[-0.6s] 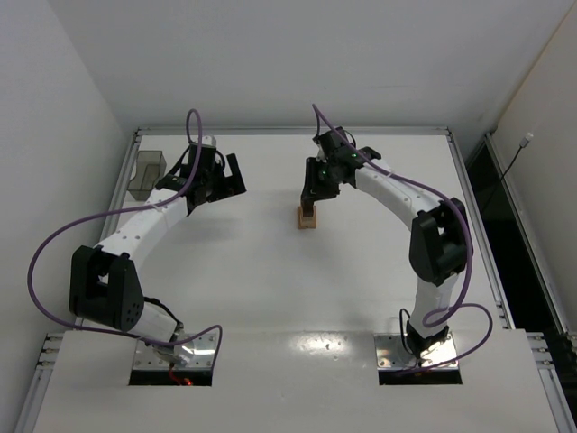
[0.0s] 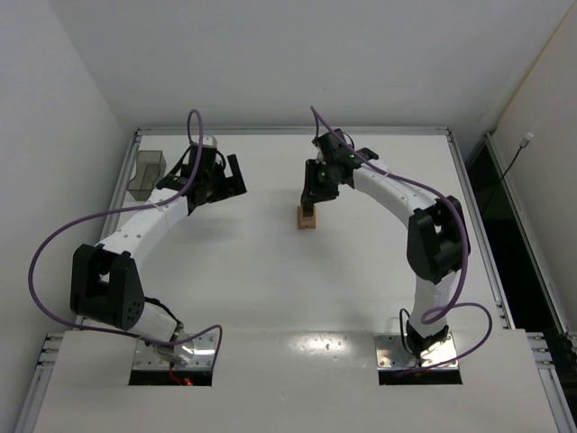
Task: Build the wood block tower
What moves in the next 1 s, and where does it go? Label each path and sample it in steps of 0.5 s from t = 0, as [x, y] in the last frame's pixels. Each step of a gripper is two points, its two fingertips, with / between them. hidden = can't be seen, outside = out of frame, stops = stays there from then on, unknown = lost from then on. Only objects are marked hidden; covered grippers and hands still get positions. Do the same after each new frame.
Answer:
robot's right gripper: [303, 201]/[310, 201] [297, 201]/[316, 201] [330, 189]/[355, 180]

